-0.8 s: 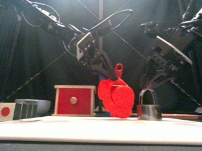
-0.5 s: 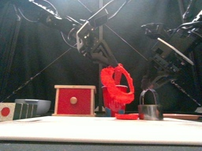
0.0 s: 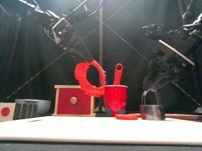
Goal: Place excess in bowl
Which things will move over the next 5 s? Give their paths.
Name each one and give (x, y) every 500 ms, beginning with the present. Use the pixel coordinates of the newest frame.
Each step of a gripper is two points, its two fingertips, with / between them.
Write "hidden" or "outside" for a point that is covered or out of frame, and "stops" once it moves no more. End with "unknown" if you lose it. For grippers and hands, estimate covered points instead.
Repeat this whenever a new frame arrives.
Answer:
red excess dough: (89, 79) (56, 75) (47, 85) (37, 94) (32, 101) (30, 107) (29, 110) stops
left gripper: (90, 62)/(93, 61) (57, 61)/(60, 59) (47, 70)/(50, 68) (36, 79)/(40, 77) (32, 84)/(35, 83) (33, 87)/(37, 84) (32, 86)/(36, 83) (28, 84)/(33, 84) (24, 83)/(31, 86) (15, 89)/(25, 92) (8, 101)/(20, 102)

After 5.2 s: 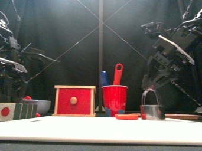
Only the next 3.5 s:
red excess dough: (29, 110) (29, 110) (29, 111) (30, 112) (29, 111) (36, 83) (39, 90) (42, 101)
left gripper: (6, 107)/(19, 107) (11, 113)/(25, 112) (16, 115)/(28, 114) (20, 115)/(25, 114) (20, 112)/(25, 111) (35, 76)/(39, 74) (37, 83)/(41, 82) (35, 92)/(40, 90)
right gripper: (144, 89)/(151, 89) (144, 91)/(151, 91) stops

